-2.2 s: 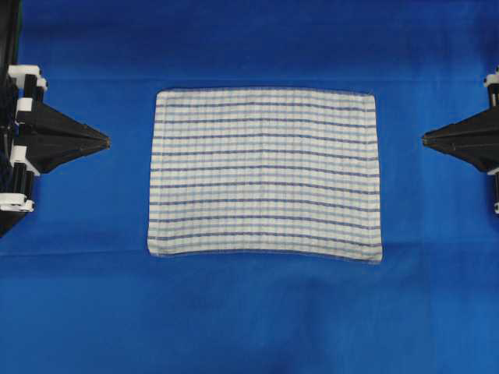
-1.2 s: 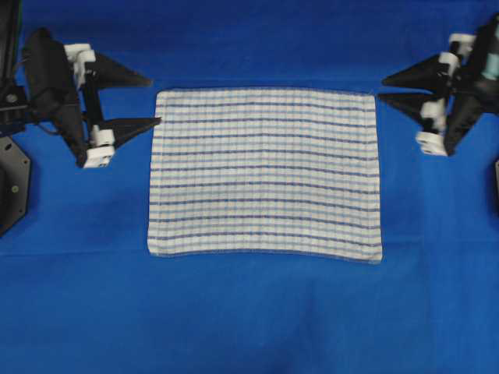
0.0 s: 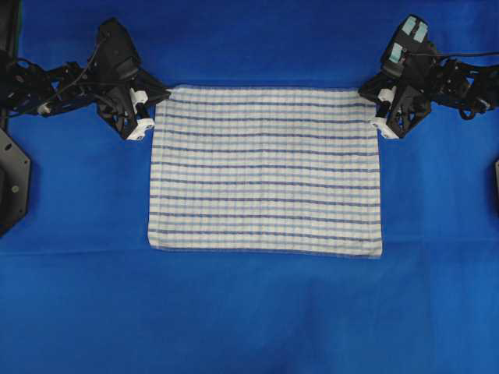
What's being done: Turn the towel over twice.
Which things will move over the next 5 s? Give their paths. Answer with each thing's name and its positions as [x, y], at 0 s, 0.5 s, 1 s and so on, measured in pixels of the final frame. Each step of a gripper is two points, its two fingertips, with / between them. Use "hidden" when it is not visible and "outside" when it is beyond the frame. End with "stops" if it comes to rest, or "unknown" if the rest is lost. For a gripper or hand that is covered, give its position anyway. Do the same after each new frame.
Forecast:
blue-striped white towel: [265, 170] [266, 119] [267, 67] [268, 34] [267, 30] [265, 115] [262, 159] [261, 162] [261, 166] [262, 169] [263, 172]
robot's left gripper: [159, 87]/[161, 91] [162, 59]/[164, 63] outside outside [151, 11]/[154, 17] [152, 147]/[152, 153] [149, 224]/[147, 229] [151, 234]/[150, 240] [159, 212]/[152, 246] [175, 198]/[165, 246] [143, 131]/[138, 186]
robot's right gripper: [362, 98]/[369, 85] [363, 69]/[371, 56] outside outside [401, 32]/[408, 11] [385, 169]/[387, 152] [376, 241]/[377, 225] [375, 246]/[376, 230] [367, 251]/[371, 211] [361, 237]/[360, 188] [382, 162]/[385, 106]

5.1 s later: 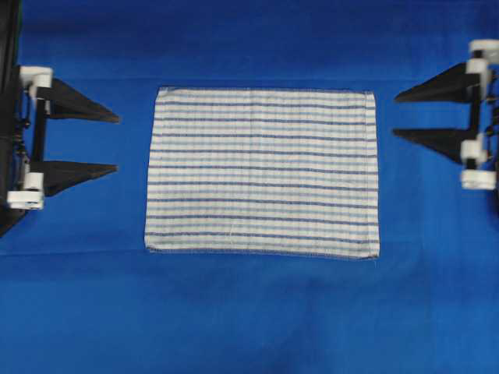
blue-striped white towel: [263, 172] [263, 172] [263, 172] [263, 172] [263, 172] [263, 171] [260, 149] [261, 83] [261, 30] [263, 24] [266, 97]
robot's left gripper: [124, 117]/[120, 173] [96, 122]/[92, 175] [95, 107]/[95, 160] [118, 75]/[131, 119] [152, 71]/[168, 109] [168, 86]/[176, 102] [167, 80]/[169, 84] [166, 0]/[169, 5] outside outside [159, 115]/[160, 120]
robot's right gripper: [395, 147]/[400, 90] [429, 147]/[434, 93] [424, 133]/[432, 82] [388, 101]/[407, 64] [361, 106]/[380, 74] [360, 104]/[370, 86] [361, 86]/[368, 75] [366, 0]/outside outside [402, 1]/outside [381, 146]/[387, 129]

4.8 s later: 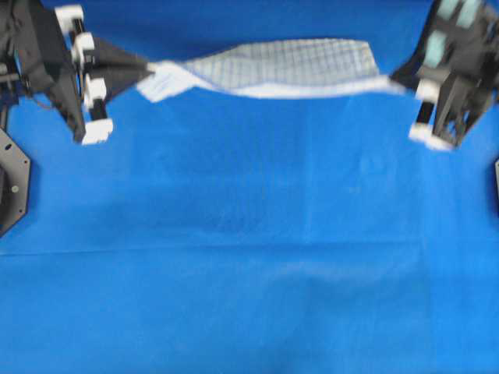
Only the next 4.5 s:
blue-striped white towel: [269, 72] [264, 123] [260, 162] [258, 164] [258, 167] [258, 171] stops
robot's left gripper: [157, 65]/[159, 71] [167, 172]/[167, 177] [174, 231]/[173, 236] [161, 231]/[160, 236] [175, 230]/[172, 245] [176, 220]/[165, 266] [178, 197]/[167, 249] [150, 133]/[143, 190] [134, 124]/[129, 182] [80, 117]/[76, 171]
robot's right gripper: [390, 91]/[397, 72] [375, 186]/[379, 170] [371, 236]/[374, 220] [363, 244]/[366, 229] [363, 246]/[367, 226] [356, 256]/[363, 209] [365, 206]/[371, 152] [413, 142]/[425, 85] [418, 133]/[431, 79] [461, 114]/[475, 71]

